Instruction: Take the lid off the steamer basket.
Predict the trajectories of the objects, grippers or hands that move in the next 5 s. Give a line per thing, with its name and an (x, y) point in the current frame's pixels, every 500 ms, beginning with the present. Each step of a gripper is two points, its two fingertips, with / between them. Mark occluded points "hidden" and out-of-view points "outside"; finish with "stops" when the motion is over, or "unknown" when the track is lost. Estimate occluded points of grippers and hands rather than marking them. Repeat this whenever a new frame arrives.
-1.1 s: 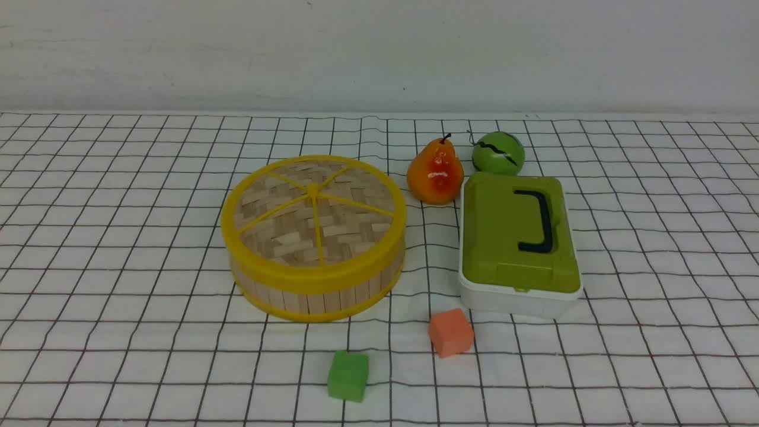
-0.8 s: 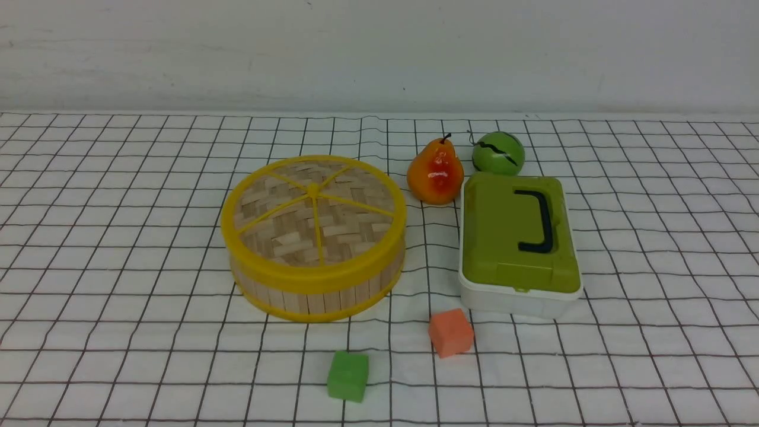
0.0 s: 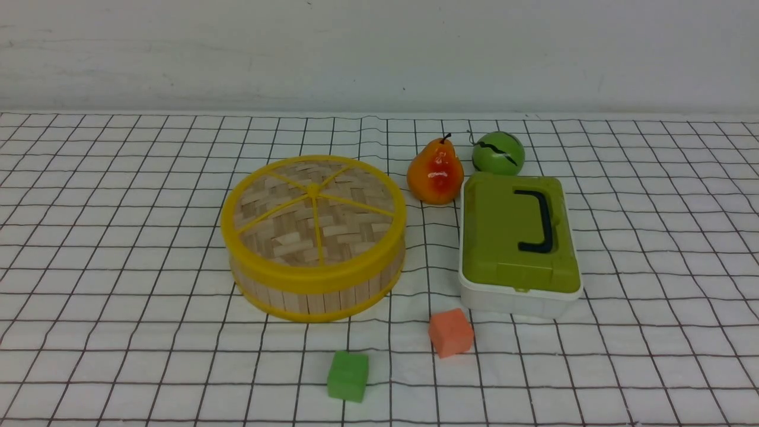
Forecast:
yellow-rimmed woven bamboo steamer lid: (313, 216) (313, 216) (313, 216) (313, 216) (313, 216) (313, 216) (313, 216) (313, 216) (312, 212) (310, 199) (215, 196)
robot's left gripper: outside outside outside outside outside outside (194, 190)/(194, 190) (286, 167)/(291, 167) (305, 167)/(341, 174) (313, 186)/(322, 188) (180, 32)/(193, 34)

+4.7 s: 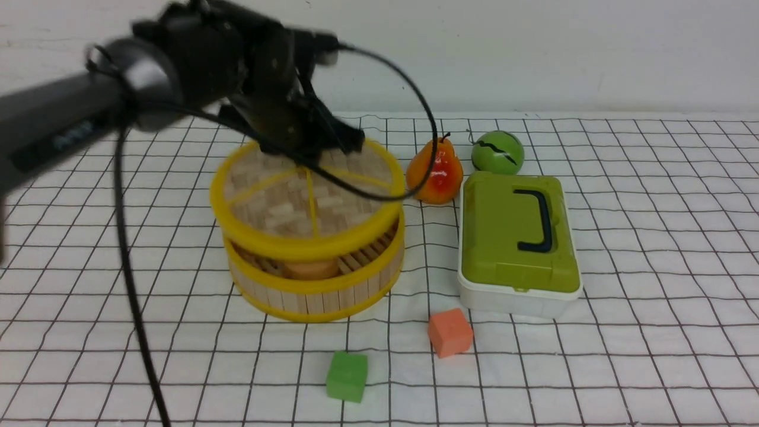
yellow-rimmed woven bamboo steamer lid: (308, 193) (133, 198) (114, 232) (126, 257) stops
robot's left gripper: (306, 156)/(316, 158) (84, 117)/(96, 118) (109, 215)/(127, 214) outside (20, 211)/(20, 211) outside outside outside stops

